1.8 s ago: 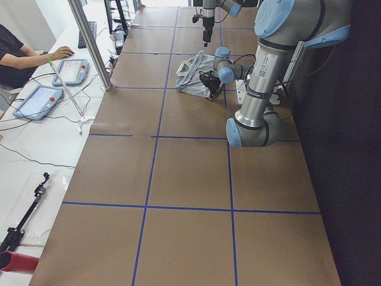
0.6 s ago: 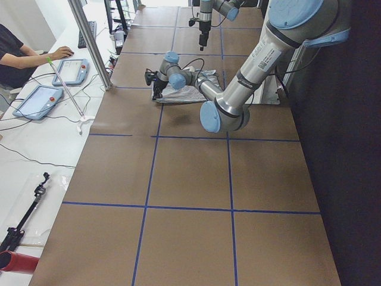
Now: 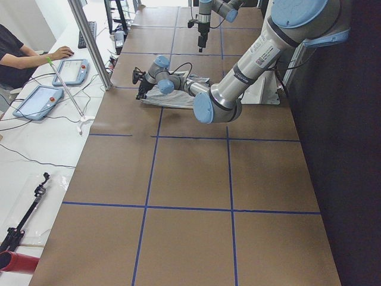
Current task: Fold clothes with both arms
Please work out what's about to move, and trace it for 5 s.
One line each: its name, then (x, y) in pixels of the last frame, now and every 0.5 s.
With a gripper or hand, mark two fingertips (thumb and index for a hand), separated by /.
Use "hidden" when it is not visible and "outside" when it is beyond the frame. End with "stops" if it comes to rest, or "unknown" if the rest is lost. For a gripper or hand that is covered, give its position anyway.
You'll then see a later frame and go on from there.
hand on the left: outside outside outside outside outside (68, 39)/(74, 34) (76, 40)/(81, 35) stops
robot's left gripper: (138, 99)/(138, 99) (131, 102)/(131, 98) (138, 101)/(140, 91) (157, 96)/(159, 85) (172, 97)/(174, 85) (176, 97)/(177, 85) (176, 97)/(177, 85) (176, 98)/(178, 85) (177, 98)/(178, 86) (178, 98)/(180, 86) (181, 98)/(182, 86)
robot's right gripper: (201, 53)/(204, 49) (198, 54)/(201, 50) (194, 61)/(197, 56) (192, 70)/(193, 63) (192, 84)/(192, 75) (195, 85)/(194, 76) (200, 84)/(199, 74) (204, 86)/(203, 76) (204, 85)/(202, 75) (203, 83)/(201, 73) (201, 76)/(200, 66)

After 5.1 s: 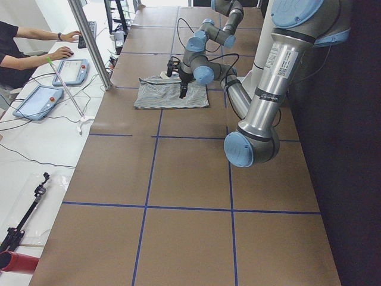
hand on the left: (77, 41)/(82, 35) (77, 41)/(82, 35) (77, 41)/(82, 36) (77, 41)/(83, 37) (78, 44)/(84, 40) (78, 46)/(84, 43) (76, 46)/(82, 42) (74, 46)/(80, 41) stops
robot's right gripper: (201, 76)/(199, 66) (197, 72)/(196, 62) (192, 74)/(190, 64) (189, 79)/(187, 69) (189, 80)/(186, 69) (189, 80)/(186, 70) (190, 81)/(187, 70) (186, 77)/(184, 67) (178, 62)/(175, 52) (165, 67)/(162, 57) (163, 79)/(160, 69)

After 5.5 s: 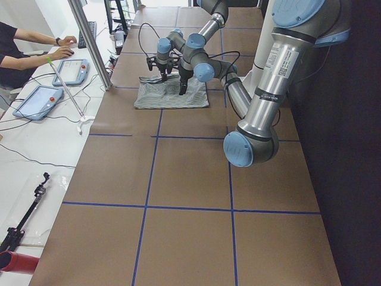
hand on the right: (67, 51)/(74, 53) (67, 51)/(73, 53) (67, 51)/(73, 52) outside outside outside (3, 57)/(8, 59) (3, 57)/(8, 59) (2, 57)/(7, 59) outside outside
hand on the left: (72, 46)/(77, 42) (53, 51)/(59, 49) (39, 55)/(46, 54) outside outside outside outside outside outside outside outside
robot's left gripper: (180, 95)/(181, 82) (181, 94)/(182, 82) (182, 94)/(183, 81) (202, 98)/(197, 87) (207, 102)/(200, 94) (207, 106)/(199, 98) (209, 108)/(202, 100) (211, 108)/(204, 102) (208, 106)/(206, 104) (208, 102)/(208, 102) (208, 101)/(208, 101)
robot's right gripper: (164, 82)/(161, 72) (157, 73)/(154, 63) (152, 65)/(150, 56) (162, 60)/(161, 52) (169, 55)/(170, 49) (170, 55)/(170, 49) (170, 55)/(170, 49) (170, 55)/(170, 49) (170, 55)/(170, 49) (171, 56)/(172, 49) (186, 66)/(190, 60)

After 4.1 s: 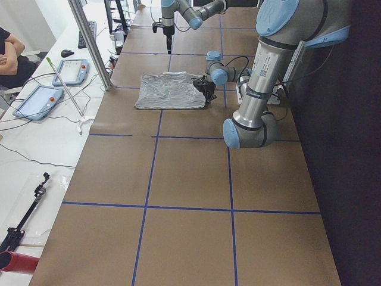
robot's right gripper: (170, 55)/(170, 49) (173, 57)/(174, 51) (189, 69)/(195, 63) (201, 81)/(209, 76) (200, 84)/(209, 78) (200, 84)/(209, 78) (198, 84)/(207, 79) stops

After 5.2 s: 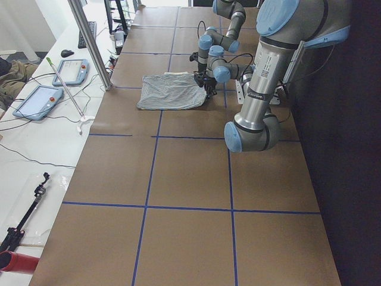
striped shirt: (173, 91) (176, 91) (178, 92) (182, 92) (187, 93) (187, 94) (185, 95) (183, 95) (179, 95) stops
robot's left gripper: (208, 99)/(208, 99) (208, 99)/(208, 99) (209, 98)/(209, 98) (223, 93)/(222, 93) (225, 90)/(225, 90) (213, 92)/(213, 92) (206, 94)/(206, 94) (180, 96)/(180, 96) (160, 111)/(155, 103) (161, 111)/(154, 100) (160, 108)/(155, 95)
robot's right gripper: (200, 84)/(205, 81) (202, 83)/(202, 83) (202, 82)/(203, 82) (212, 80)/(213, 80) (216, 80)/(217, 79) (204, 80)/(204, 79) (199, 81)/(200, 81) (179, 82)/(179, 81) (155, 80)/(160, 77) (151, 77)/(159, 72) (155, 70)/(160, 62)

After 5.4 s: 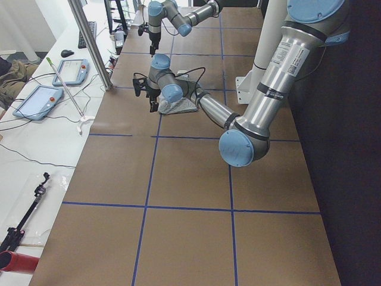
robot's left gripper: (143, 117)/(142, 103) (123, 143)/(131, 129) (129, 171)/(140, 154) (142, 185)/(151, 167) (154, 200)/(163, 181) (160, 208)/(169, 190) (160, 208)/(170, 189) (160, 209)/(170, 190) (161, 209)/(169, 189) (163, 210)/(167, 189) (163, 211)/(167, 190)
robot's right gripper: (154, 49)/(157, 41) (165, 15)/(165, 9) (183, 2)/outside (188, 7)/(187, 2) (188, 9)/(188, 4) (188, 7)/(188, 3) (187, 5)/(187, 1) stops

